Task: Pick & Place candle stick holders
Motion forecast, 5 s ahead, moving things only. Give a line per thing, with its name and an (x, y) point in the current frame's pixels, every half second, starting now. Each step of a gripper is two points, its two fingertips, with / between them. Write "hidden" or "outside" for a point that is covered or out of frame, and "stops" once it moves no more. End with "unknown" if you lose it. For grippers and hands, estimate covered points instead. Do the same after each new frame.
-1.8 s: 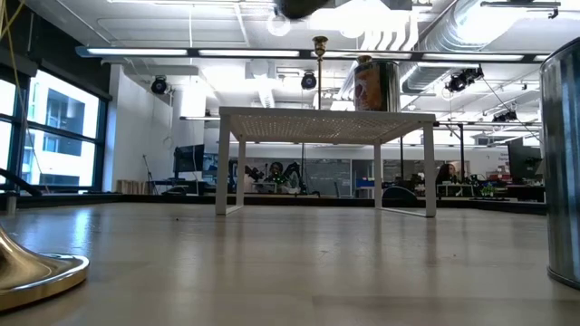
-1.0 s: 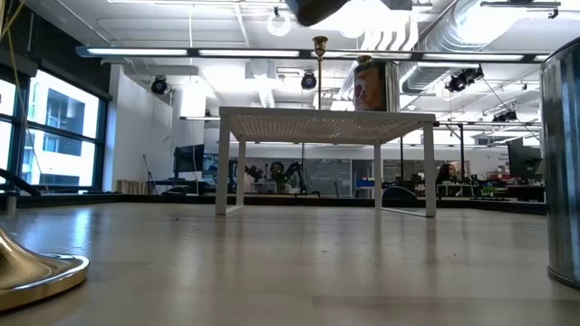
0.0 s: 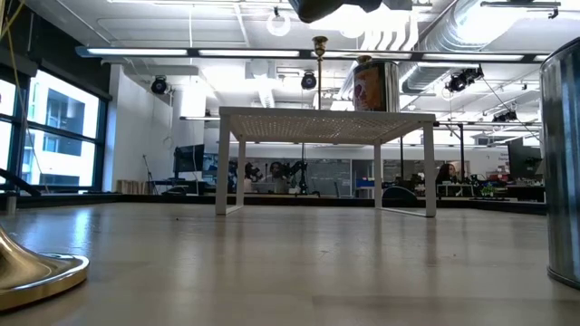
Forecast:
metal can with orange label: (317, 3) (321, 3) (320, 3) (316, 2) (312, 1) (300, 24) (297, 44) (305, 57) (311, 69) (312, 76) (312, 81)
robot's right gripper: outside outside/(305, 1) outside/(317, 13) outside/(326, 10) outside (282, 22)/(313, 32) (276, 52)/(312, 53) (289, 65)/(325, 62) (292, 80)/(328, 77) (286, 103)/(324, 100) (285, 102)/(323, 99)

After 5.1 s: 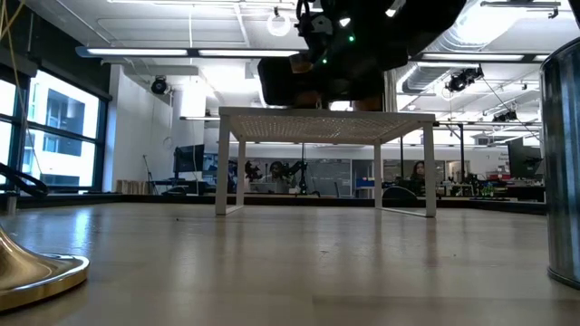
robot's right gripper: (282, 103)/(322, 100) (283, 103)/(324, 97) (281, 99)/(322, 91) (283, 99)/(324, 93) (283, 94)/(325, 91) (281, 81)/(324, 80) (279, 65)/(321, 65) (278, 61)/(320, 61) (281, 43)/(324, 43) outside outside

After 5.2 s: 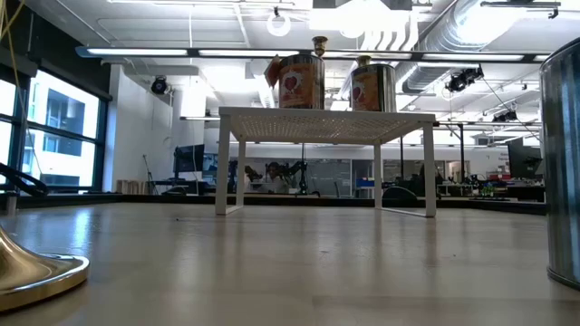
brass candlestick holder: (13, 237) (13, 237) (13, 237) (13, 237) (18, 223) (24, 208) (24, 208) (24, 208) (32, 176) (40, 144) (145, 67)

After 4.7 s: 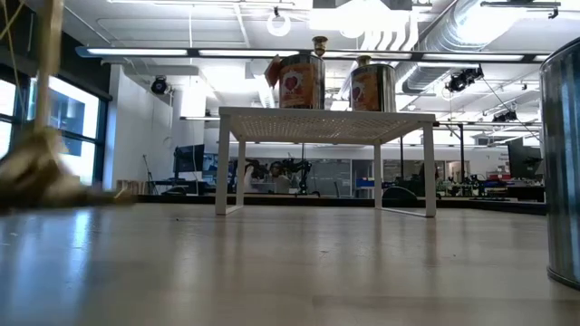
brass candlestick holder: (43, 131) (213, 24) (251, 15) (250, 34) (247, 54) (244, 74) (251, 82) (260, 85) (263, 86) stops
robot's left gripper: outside outside outside outside (233, 7)/outside (240, 40)/(246, 33) (250, 52)/(255, 45) (259, 66)/(265, 59) (254, 69)/(262, 59) (247, 60)/(255, 50) (229, 21)/(237, 8)

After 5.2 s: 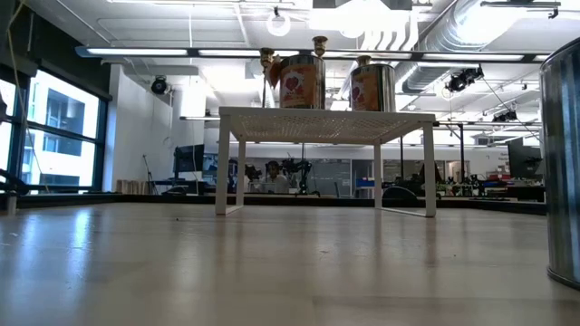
robot's left gripper: outside outside outside outside (247, 16)/outside (237, 33)/outside (233, 31)/outside stops
robot's right gripper: outside outside outside outside outside/(498, 17) outside outside outside outside outside outside/(563, 55)

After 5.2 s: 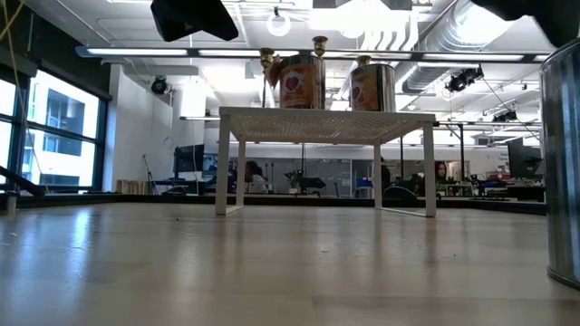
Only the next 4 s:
shiny silver metal can: (566, 165) (563, 166) (556, 167) (550, 168) (547, 168) (549, 168) (554, 165) (563, 160) (571, 156)
robot's right gripper: outside/(571, 57) outside outside/(550, 108) outside/(492, 103) outside/(488, 129) outside/(487, 130) outside/(481, 126) outside/(512, 165) outside/(549, 159)

